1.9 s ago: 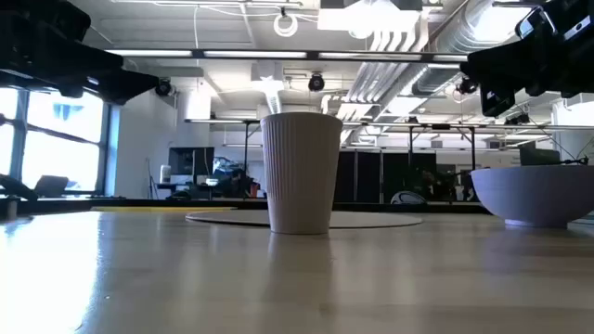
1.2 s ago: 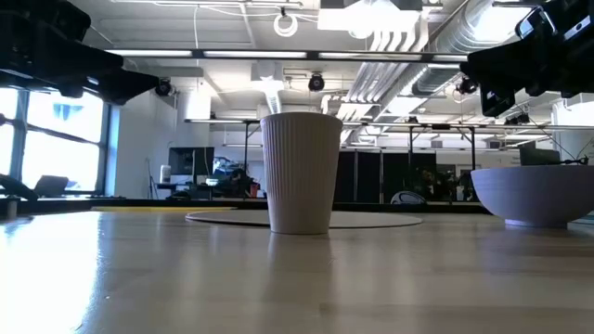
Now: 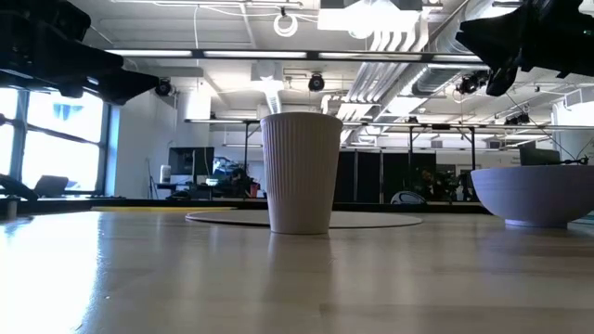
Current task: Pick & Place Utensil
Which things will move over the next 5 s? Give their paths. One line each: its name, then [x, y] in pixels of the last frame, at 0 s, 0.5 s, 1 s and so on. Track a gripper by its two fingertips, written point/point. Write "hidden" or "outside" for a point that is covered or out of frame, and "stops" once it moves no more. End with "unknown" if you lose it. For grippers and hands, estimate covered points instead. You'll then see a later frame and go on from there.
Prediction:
lavender bowl: [537, 196] [537, 196] [537, 196] [537, 196] [537, 196] [539, 196] [528, 195] [447, 189] [366, 184] [302, 180] [304, 185]
robot's right gripper: [458, 26]/[455, 34] [432, 32]/[429, 41] [437, 107]/[442, 111] [487, 156]/[501, 156] [478, 160]/[498, 159] [496, 186]/[510, 185] [508, 185]/[509, 185] [455, 145]/[455, 145] [343, 135]/[343, 135] [298, 168]/[298, 168] [299, 168]/[300, 168]

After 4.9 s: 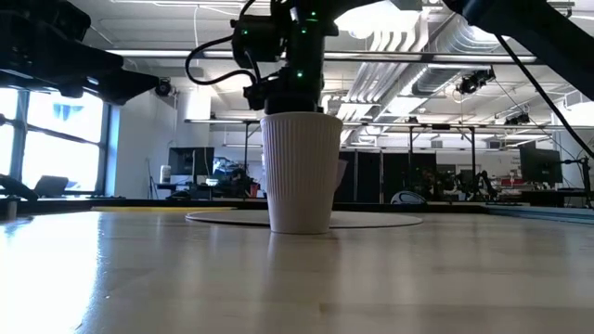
ribbed white cup: [301, 173] [301, 173] [301, 173] [301, 173] [301, 173] [301, 173] [301, 173] [301, 173] [299, 173] [284, 172] [259, 170]
robot's right gripper: [299, 168]/[299, 168] [299, 178]/[299, 178] [300, 179]/[301, 177] [319, 174]/[321, 172] [371, 121]/[374, 121] [444, 147]/[454, 151] [357, 151]/[374, 179] [361, 160]/[364, 171] [334, 151]/[331, 163] [298, 153]/[296, 161] [248, 133]/[259, 146]

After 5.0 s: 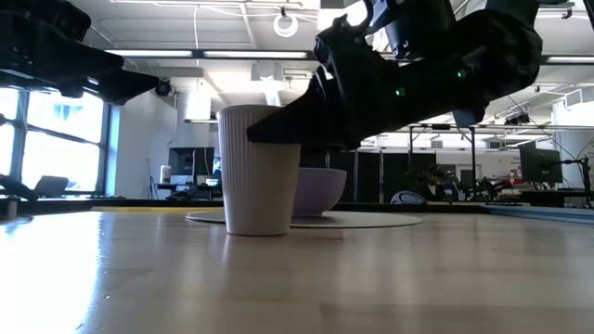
ribbed white cup: [259, 170] [307, 101] [350, 92] [367, 155] [361, 179] [364, 185] stops
robot's right gripper: [248, 133]/[259, 146] [258, 54]/[274, 83] [349, 70]/[376, 79] [350, 150]/[375, 152] [344, 168]/[370, 166] [348, 178]/[375, 176] [364, 190]/[390, 188] [407, 165]/[431, 171] outside outside outside

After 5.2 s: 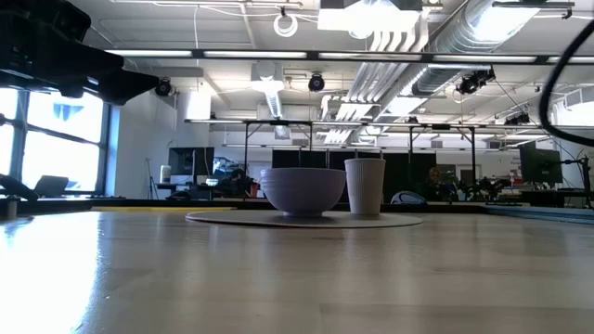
metal fork: hidden hidden hidden hidden [580, 225] [573, 227] [569, 227] [568, 227] [568, 227] [567, 226] [544, 186]
robot's right gripper: outside outside outside outside outside outside [581, 238]/[590, 236] outside outside outside [549, 200]/[549, 200]

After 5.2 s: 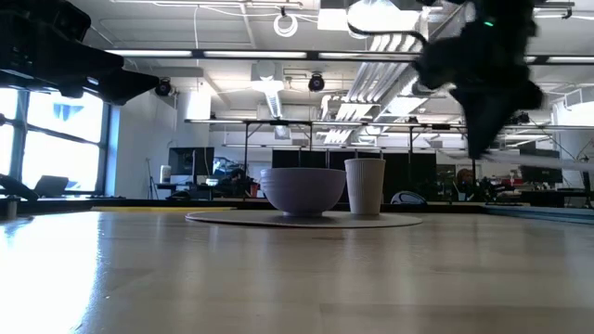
metal fork: [529, 161] [390, 151] [331, 155] [325, 170] [331, 170] stops
robot's left gripper: [155, 77]/[120, 58] [155, 77]/[120, 58] [155, 77]/[120, 58] [155, 77]/[120, 58] [155, 77]/[120, 58] [155, 77]/[120, 58] [155, 75]/[119, 45] [153, 86]/[120, 48] [157, 90]/[134, 54] [139, 98]/[106, 38] outside
robot's right gripper: [475, 161]/[475, 161] [324, 131]/[324, 131] [303, 165]/[303, 165] [298, 171]/[302, 172] [281, 151]/[287, 153] [266, 138]/[270, 137] [314, 171]/[314, 170] [305, 148]/[305, 148] [337, 120]/[337, 120] [360, 101]/[360, 101] [372, 105]/[372, 105]

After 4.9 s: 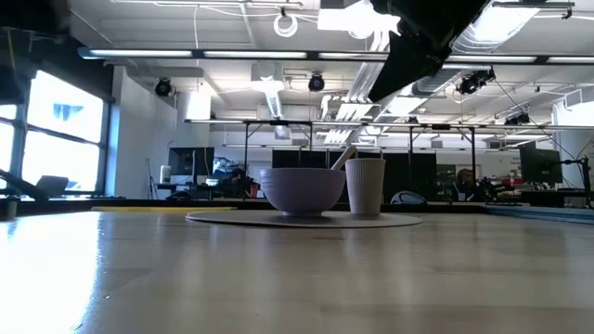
metal spoon: hidden hidden [9, 212] [9, 212] [9, 212] [54, 206] [56, 214] [58, 221] [58, 221] [64, 219] [71, 218]
robot's left gripper: outside outside [3, 193]/outside outside outside [17, 194]/[14, 194] [66, 179]/[65, 179] [37, 179]/[22, 178] [42, 208]/[11, 208] [38, 227]/[35, 227] [99, 188]/[97, 189]
robot's right gripper: [370, 101]/[371, 101] [366, 107]/[366, 107] [363, 105]/[363, 105] [363, 105]/[363, 105] [363, 105]/[363, 105] [361, 100]/[361, 100] [365, 87]/[365, 87] stops

